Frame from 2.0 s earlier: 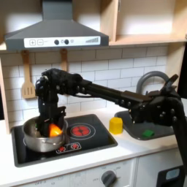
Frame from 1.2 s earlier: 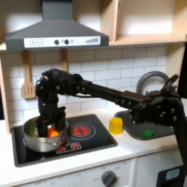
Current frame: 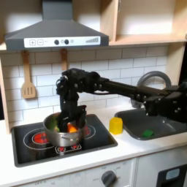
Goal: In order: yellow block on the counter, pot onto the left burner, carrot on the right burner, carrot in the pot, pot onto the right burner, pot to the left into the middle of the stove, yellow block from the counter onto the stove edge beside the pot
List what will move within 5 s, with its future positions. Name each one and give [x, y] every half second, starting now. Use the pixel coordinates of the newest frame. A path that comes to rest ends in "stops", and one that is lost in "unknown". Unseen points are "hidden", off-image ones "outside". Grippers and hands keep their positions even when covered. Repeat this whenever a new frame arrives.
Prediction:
steel pot: [65, 129] [76, 128] [83, 127] [84, 127] [84, 127] [84, 127] [84, 127] [84, 127] [91, 130] [92, 131] [92, 132]
toy carrot: [67, 129] [79, 128] [86, 127] [85, 126] [85, 126] [85, 126] [85, 126] [86, 126] [92, 128] [90, 131] [89, 132]
gripper: [72, 128] [83, 126] [90, 125] [90, 119] [89, 112] [95, 109] [104, 112] [111, 116] [116, 116] [111, 109] [101, 103]

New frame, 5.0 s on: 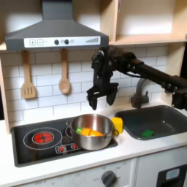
steel pot: [92, 132] [92, 132] [92, 132] [92, 132] [90, 131] [83, 130] [76, 128] [72, 128] [70, 128] stops
toy carrot: [89, 132] [92, 130] [92, 131] [91, 131] [88, 131] [81, 129] [74, 128] [70, 127] stops
gripper: [101, 103] [96, 113] [94, 118] [92, 126] [88, 131] [75, 126] [67, 122] [61, 121] [65, 123] [73, 115] [77, 111]

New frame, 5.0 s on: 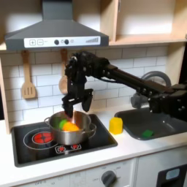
gripper: [77, 111] [89, 111] [103, 112] [111, 113] [113, 116] [116, 119] [116, 120] [115, 124] [116, 130] [116, 132] [116, 132]

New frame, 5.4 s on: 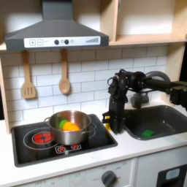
yellow block: [112, 123] [112, 123] [112, 122] [112, 122] [112, 122] [112, 122] [112, 122] [112, 122] [112, 122] [106, 118] [103, 117]
gripper: [116, 130] [115, 126] [113, 118] [112, 120] [111, 121] [112, 121] [112, 122] [113, 122] [112, 122] [105, 121] [104, 115]

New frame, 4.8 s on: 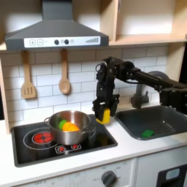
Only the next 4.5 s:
yellow block: [103, 116] [102, 118] [102, 123] stops
gripper: [104, 115] [103, 117] [103, 123] [103, 125] [104, 124] [103, 116] [106, 113] [115, 110] [119, 117] [118, 124]

